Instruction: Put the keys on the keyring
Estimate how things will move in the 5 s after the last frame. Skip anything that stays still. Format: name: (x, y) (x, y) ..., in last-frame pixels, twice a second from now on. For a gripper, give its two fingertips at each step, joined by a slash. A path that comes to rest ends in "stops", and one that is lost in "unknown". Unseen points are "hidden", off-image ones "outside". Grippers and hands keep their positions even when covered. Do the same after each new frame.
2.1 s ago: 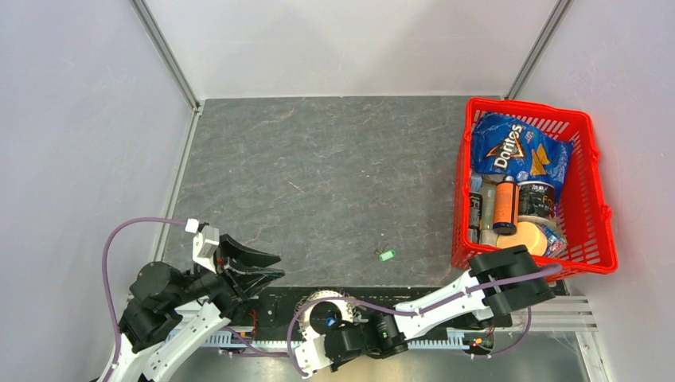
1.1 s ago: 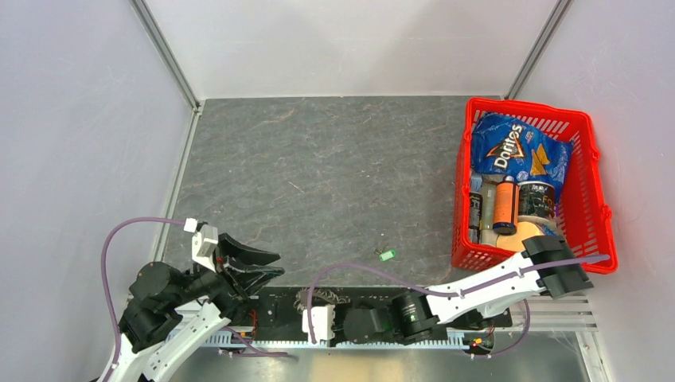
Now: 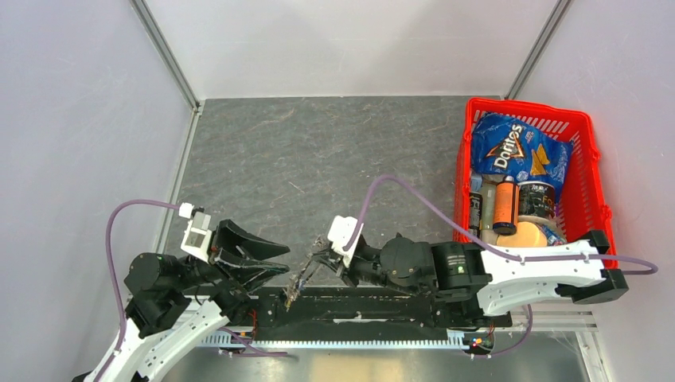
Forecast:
large metal keyring with keys: (305, 273) (322, 274) (322, 272) (313, 271) (312, 273) (313, 273) (314, 272) (315, 271) (319, 259) (315, 262) (314, 263)
robot's left gripper: (289, 248)/(288, 265) (301, 245)/(298, 266) (304, 246)/(299, 268) (312, 246)/(308, 262) (312, 256)/(312, 256) (311, 257)/(311, 257) (313, 257)/(313, 257) (313, 256)/(313, 256) (316, 244)/(316, 244) (313, 247)/(313, 247) (312, 249)/(312, 249)
robot's right gripper: (313, 254)/(313, 254) (314, 259)/(314, 259) (316, 258)/(316, 258) (312, 253)/(312, 253) (313, 251)/(313, 251) (313, 253)/(313, 253) (323, 254)/(325, 248) (345, 235)/(362, 217) (363, 244)/(380, 236) (367, 260)/(378, 255) (370, 256)/(379, 251)

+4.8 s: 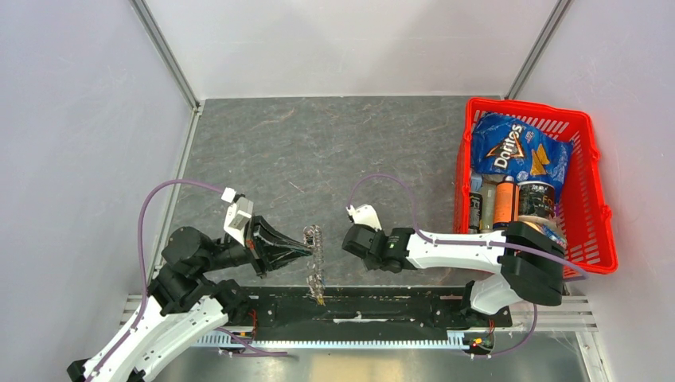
key with green tag: hidden hidden hidden hidden hidden (361, 263) (352, 268) (337, 266) (325, 257) stops
robot's right gripper: (369, 258)/(377, 253) (376, 253)/(383, 250) (381, 259)/(387, 256) (381, 256)/(384, 255) (380, 256)/(380, 256) (369, 255)/(369, 255) (351, 265)/(351, 265) (337, 263)/(337, 263) (328, 257)/(328, 257) stops

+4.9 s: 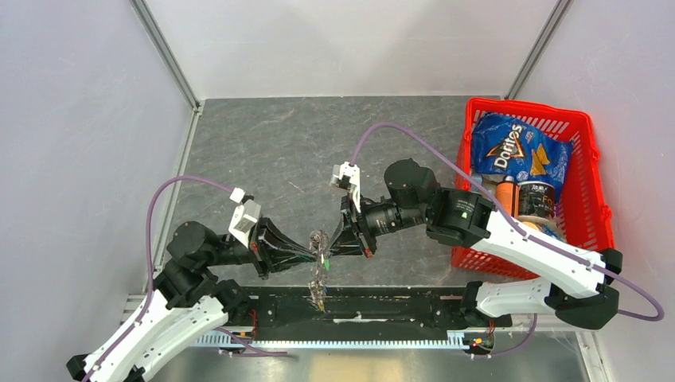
large metal keyring with keys: (317, 269) (319, 269) (318, 269) (317, 269) (316, 269) (314, 270) (314, 270) (315, 273) (318, 278) (321, 288) (322, 295)
key with green tag: (326, 262) (326, 263) (324, 263) (322, 263) (320, 264) (320, 265) (322, 266) (324, 268) (326, 274) (325, 282) (324, 289)
robot's left gripper: (317, 256)/(317, 256) (316, 256)/(316, 256) (316, 256)/(316, 256) (316, 254)/(316, 254) (315, 254)/(315, 254) (315, 254)/(315, 254) (314, 254)/(314, 254) (315, 257)/(315, 257) (317, 259)/(316, 263) (315, 262)/(312, 271) (316, 266)/(313, 277)
robot's right gripper: (325, 253)/(325, 253) (326, 256)/(326, 256) (327, 260)/(328, 253) (326, 259)/(327, 251) (319, 263)/(319, 254) (317, 264)/(317, 258) (316, 259)/(316, 258) (317, 260)/(317, 260) (318, 267)/(318, 267) (323, 280)/(323, 280) (321, 286)/(321, 286)

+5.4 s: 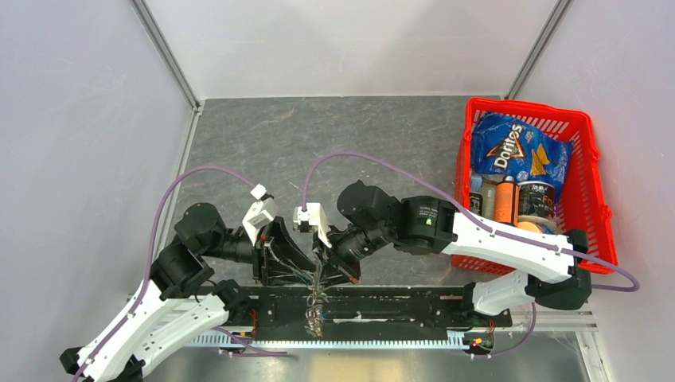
large metal keyring with keys: (315, 297) (317, 294) (316, 292) (313, 289) (312, 286) (312, 276) (310, 261) (307, 252) stops
key with green tag: (322, 293) (320, 292) (319, 290) (318, 289) (319, 284) (320, 271) (317, 255) (313, 244) stops
robot's left gripper: (316, 268)/(313, 279) (314, 273)/(312, 282) (314, 276)/(314, 278) (314, 277)/(314, 277) (312, 274)/(312, 274) (310, 260)/(310, 260) (304, 240)/(304, 240) (303, 229)/(303, 229) stops
robot's right gripper: (317, 287)/(317, 287) (315, 285)/(315, 285) (315, 285)/(315, 285) (315, 284)/(315, 284) (317, 281)/(317, 269) (326, 268)/(327, 253) (326, 257)/(326, 239) (313, 246)/(312, 229) (308, 239)/(307, 228) (305, 238)/(305, 229) (301, 237)/(301, 233)

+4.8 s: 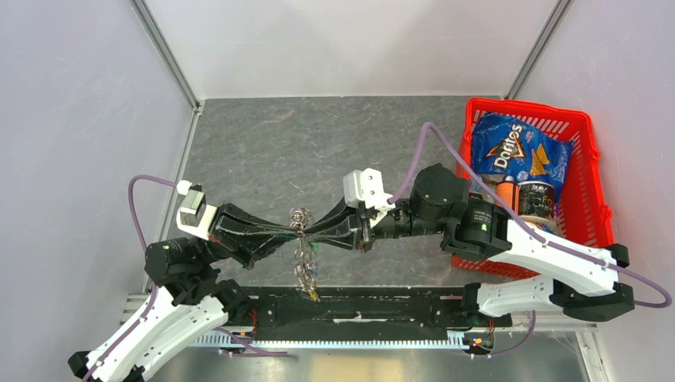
large metal keyring with keys: (304, 253) (302, 254) (301, 253) (306, 261) (323, 282) (319, 286) stops
key with green tag: (313, 247) (311, 248) (309, 248) (314, 255) (332, 277) (328, 282) stops
robot's left gripper: (298, 230)/(298, 230) (296, 231)/(296, 231) (295, 231)/(295, 231) (300, 236)/(299, 240) (306, 245)/(303, 260) (311, 257)/(309, 273) (316, 261)/(314, 273) (316, 265)/(315, 273) stops
robot's right gripper: (304, 236)/(303, 232) (299, 237)/(299, 233) (299, 236)/(299, 236) (306, 244)/(306, 244) (320, 271)/(320, 271) stops

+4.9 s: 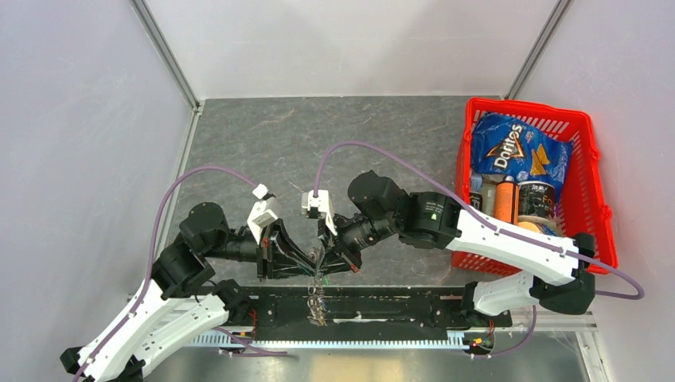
robot's right gripper: (316, 273)/(316, 273) (320, 272)/(320, 272) (320, 273)/(320, 273) (319, 274)/(319, 274) (318, 275)/(318, 275) (318, 275)/(318, 275) (318, 275)/(318, 275) (318, 275)/(318, 275) (319, 275)/(319, 275) (319, 274)/(318, 269) (324, 266)/(323, 251)

